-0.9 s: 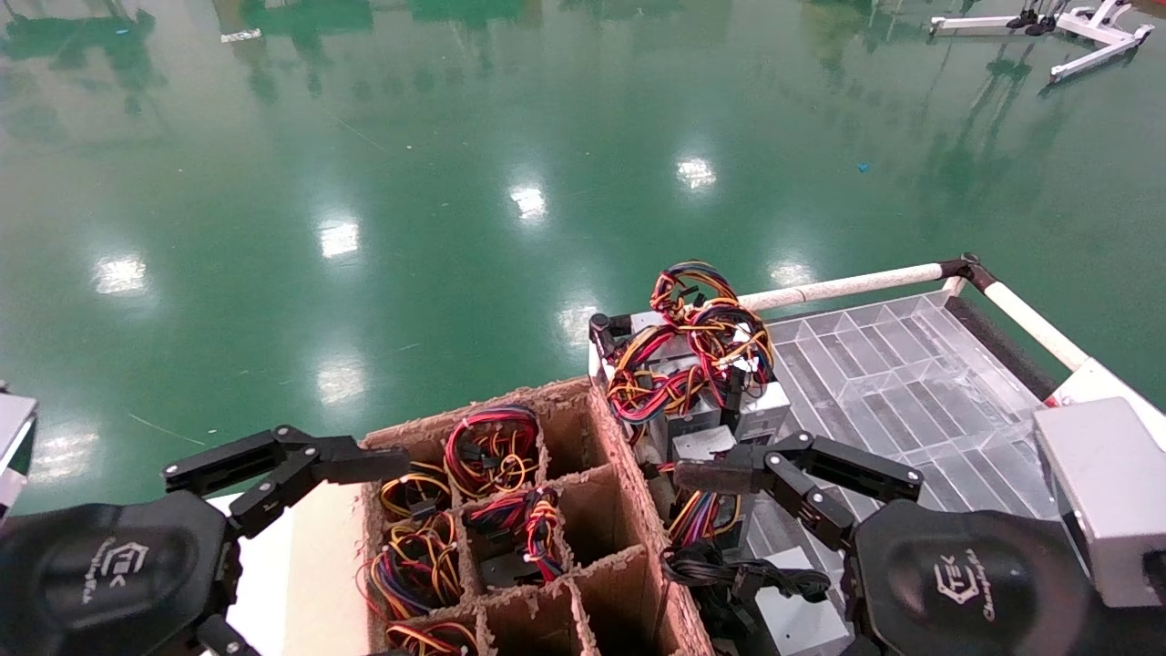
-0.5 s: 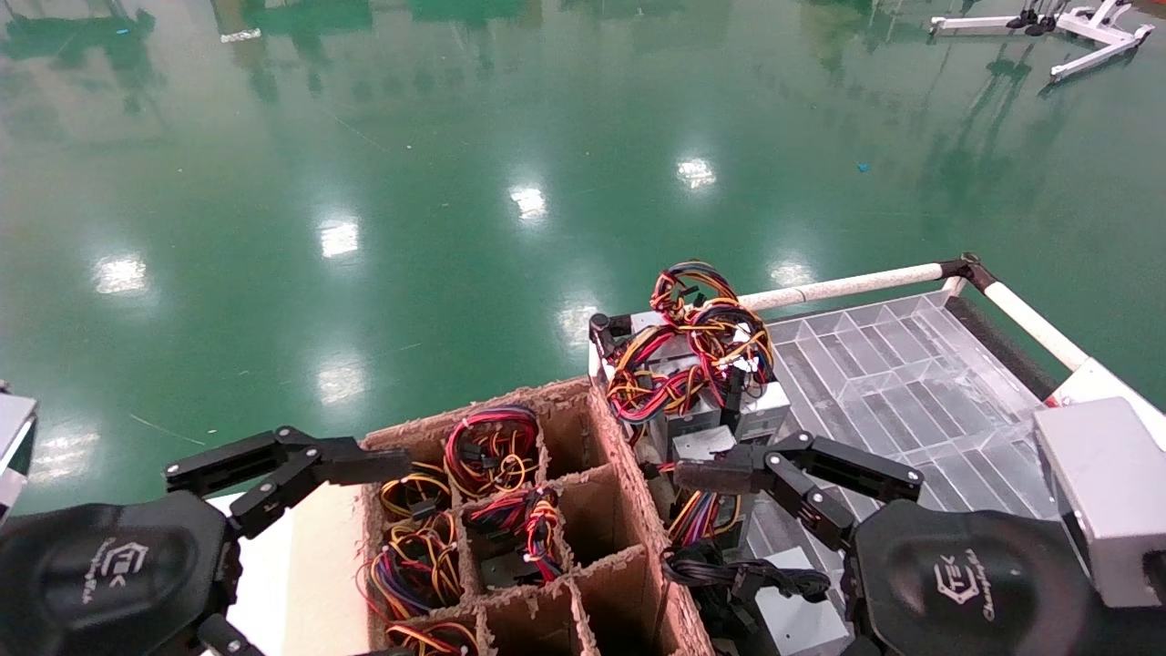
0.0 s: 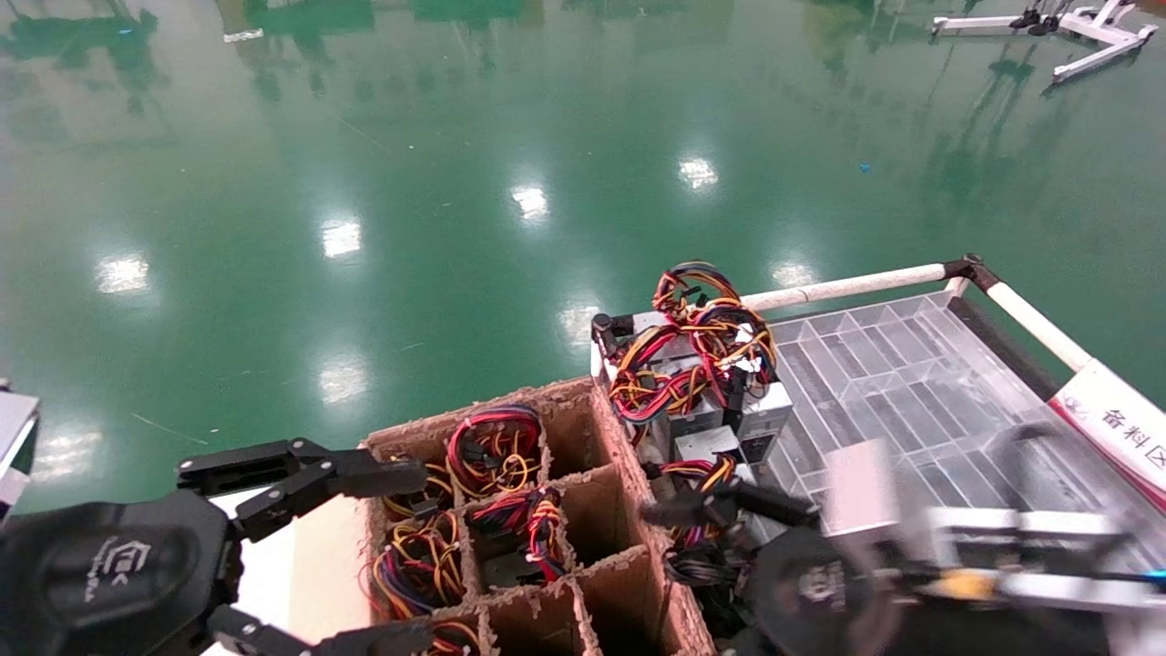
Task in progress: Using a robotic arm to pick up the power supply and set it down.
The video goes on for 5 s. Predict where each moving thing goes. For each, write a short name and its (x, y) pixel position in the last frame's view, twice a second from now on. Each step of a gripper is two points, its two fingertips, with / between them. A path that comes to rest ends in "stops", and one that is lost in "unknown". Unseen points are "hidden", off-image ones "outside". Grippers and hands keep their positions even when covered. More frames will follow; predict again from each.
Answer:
grey power supply with colored wires: (516, 559) (516, 559) (516, 559) (516, 559) (515, 559) (510, 548) (518, 487) (660, 358) (834, 341) (869, 387) (829, 421)
robot's left gripper: (414, 637)/(419, 466) (435, 589)/(436, 496) (443, 552)/(443, 526) (444, 543)/(444, 533) (443, 551)/(443, 526) (436, 586)/(437, 498) (415, 635)/(420, 467) outside/(410, 456) stops
robot's right gripper: (633, 651)/(656, 531) (560, 616)/(593, 524) (526, 606)/(557, 519) (524, 590)/(549, 524) (531, 564)/(542, 537) (530, 530)/(534, 522) (553, 397)/(556, 391) (695, 202)/(698, 196) (898, 187)/(902, 181) (938, 302)/(941, 298) (858, 357)/(860, 354)

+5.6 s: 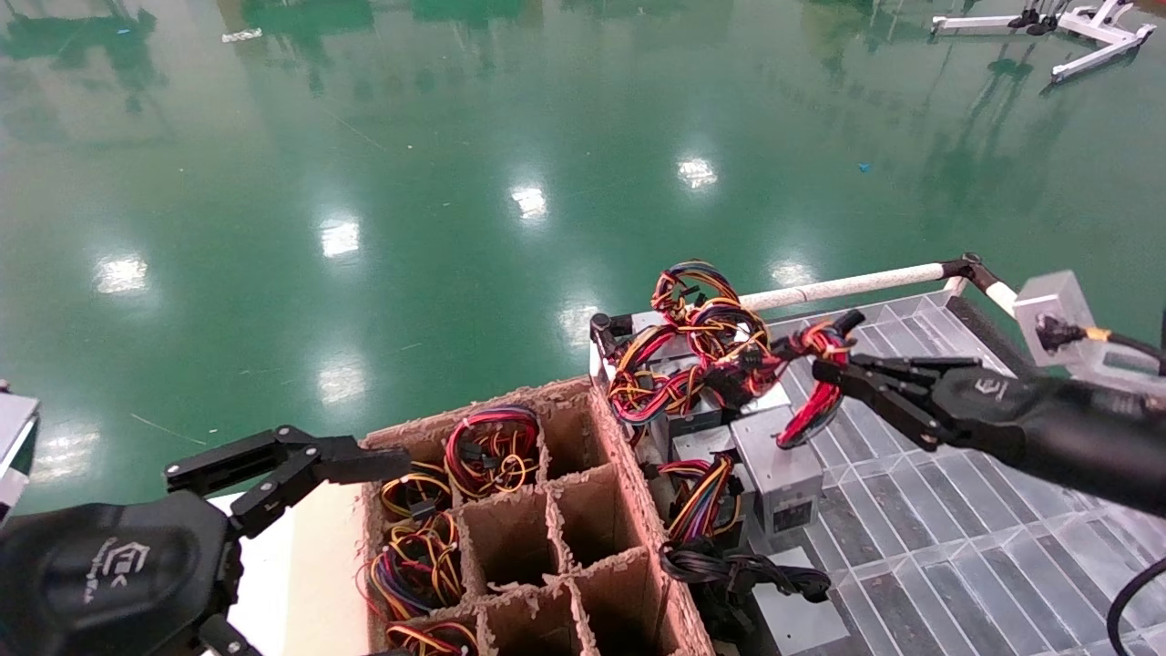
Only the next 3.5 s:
grey power supply with colored wires: (782, 463) (806, 485) stops
robot's right gripper: (831, 369)/(834, 366) (865, 401)/(868, 399) (867, 407)/(873, 403) (856, 390)/(873, 372) (816, 414)/(844, 367) (773, 461)/(800, 383) (727, 543)/(745, 427) outside/(693, 503)

